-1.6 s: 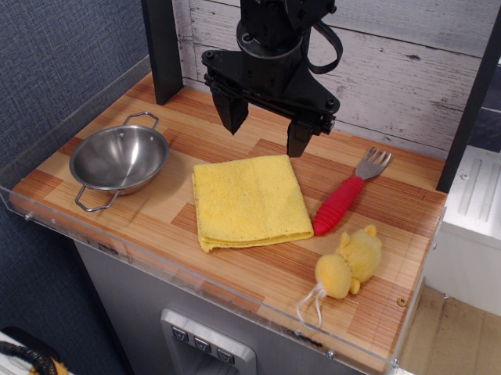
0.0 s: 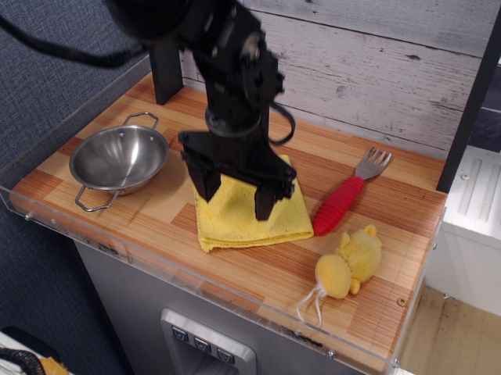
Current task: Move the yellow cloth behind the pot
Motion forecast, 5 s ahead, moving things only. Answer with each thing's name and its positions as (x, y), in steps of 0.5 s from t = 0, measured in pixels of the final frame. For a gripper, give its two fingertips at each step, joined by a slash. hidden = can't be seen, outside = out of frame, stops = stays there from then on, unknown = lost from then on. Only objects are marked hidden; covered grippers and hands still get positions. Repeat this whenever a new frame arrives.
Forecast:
yellow cloth: (250, 202) (258, 194) (268, 180) (273, 162) (265, 146) (250, 132) (240, 132) (237, 135) (235, 140) stops
black robot gripper: (207, 201)/(262, 220) (219, 203)/(271, 221) (232, 196)/(281, 213) (239, 179)/(286, 193) (233, 162)/(279, 175) (218, 148)/(264, 158) (208, 149)/(252, 159) (204, 148)/(249, 159) (198, 132)/(246, 142) (195, 105)/(245, 117) (195, 100)/(245, 112)

